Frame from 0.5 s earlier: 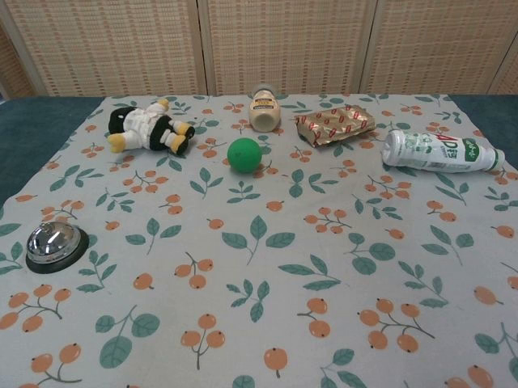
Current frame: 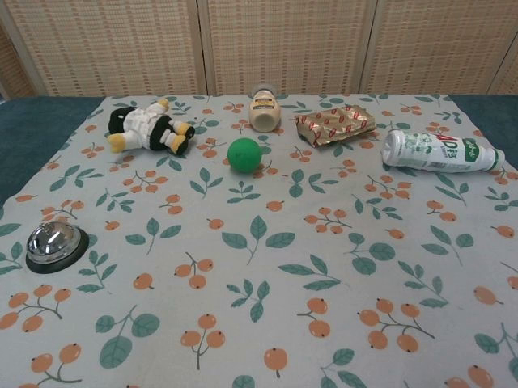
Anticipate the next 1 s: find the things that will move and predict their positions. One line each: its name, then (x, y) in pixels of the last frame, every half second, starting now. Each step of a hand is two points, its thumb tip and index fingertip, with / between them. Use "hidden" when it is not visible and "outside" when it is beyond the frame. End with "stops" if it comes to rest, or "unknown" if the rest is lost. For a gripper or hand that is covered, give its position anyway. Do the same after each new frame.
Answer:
left robot hand: outside (5, 239)/(62, 174) (42, 246)/(87, 188)

